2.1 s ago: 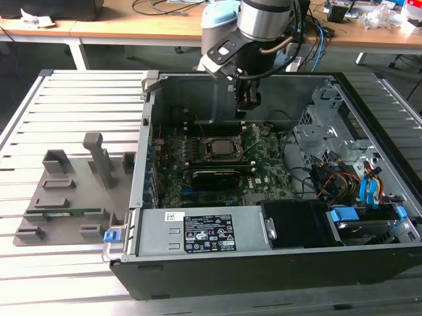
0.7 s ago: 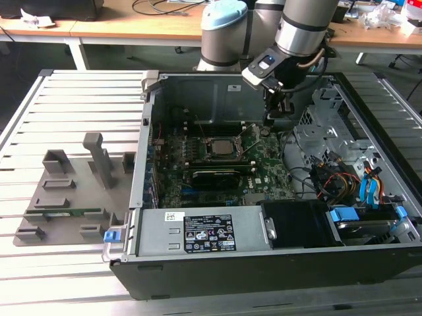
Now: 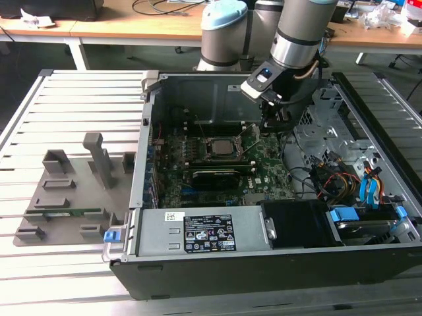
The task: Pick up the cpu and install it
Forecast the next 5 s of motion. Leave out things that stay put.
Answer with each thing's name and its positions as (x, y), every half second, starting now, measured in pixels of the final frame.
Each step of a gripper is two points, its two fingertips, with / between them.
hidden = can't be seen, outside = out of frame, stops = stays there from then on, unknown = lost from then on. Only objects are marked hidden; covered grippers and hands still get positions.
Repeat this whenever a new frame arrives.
metal CPU socket load plate: (249, 138) (246, 137) (242, 138) (236, 141) (230, 143) (225, 146) stops
gripper: (263, 134)/(263, 134) (256, 135)/(256, 135) (248, 135)/(248, 135) (242, 135)/(242, 135) (236, 136)/(236, 135) (229, 136)/(229, 136) (221, 136)/(221, 136) (218, 140)/(218, 139) (215, 146)/(215, 145) (215, 149)/(215, 149) (219, 148)/(219, 148)

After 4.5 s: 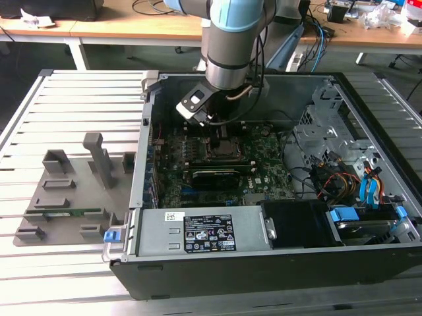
gripper: (215, 149)/(215, 149) (219, 148)/(219, 148) (224, 141)/(224, 141) (225, 133)/(225, 133) stops

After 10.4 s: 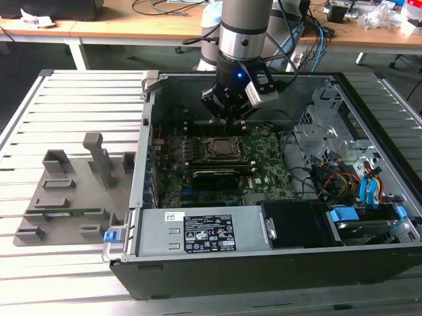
thin metal socket lever: (200, 127) (200, 127) (200, 127) (200, 127) (200, 127) (200, 127) (203, 127) (205, 127) (208, 126) (212, 128) (217, 131)
gripper: (228, 135)/(228, 135) (228, 133)/(228, 133) (228, 133)/(228, 133) (214, 134)/(213, 134) (204, 131)/(203, 131) (195, 130)/(195, 130) (192, 127)/(192, 127) (195, 126)/(194, 126) (202, 126)/(202, 126) (208, 126)/(207, 126) (211, 127)/(211, 127)

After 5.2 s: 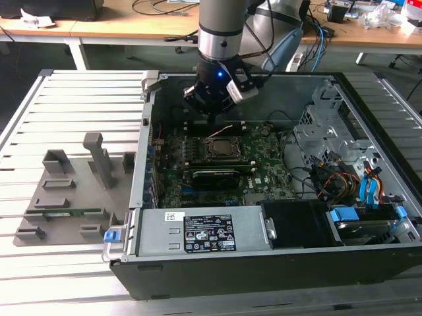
gripper: (211, 129)/(211, 129) (215, 133)/(215, 133) (216, 133)/(216, 133) (219, 135)/(219, 135) (223, 136)/(223, 136) (227, 137)/(226, 137) (228, 138)/(227, 138) (228, 139)/(228, 139) (230, 139)/(230, 139) (231, 138)/(231, 138) (231, 142)/(231, 142)

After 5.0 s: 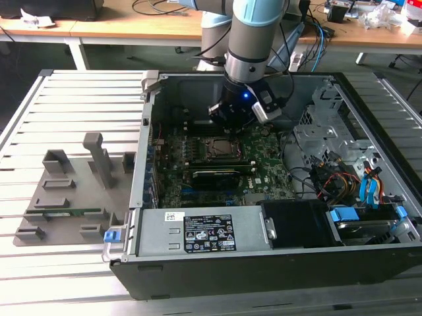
gripper: (231, 142)/(231, 142) (231, 148)/(231, 148) (232, 145)/(232, 145) (234, 137)/(233, 137) (234, 137)/(233, 137) (234, 137)/(233, 137) (234, 137)/(233, 137) (235, 142)/(234, 142) (236, 147)/(235, 147) (237, 152)/(236, 152) (233, 152)/(232, 152)

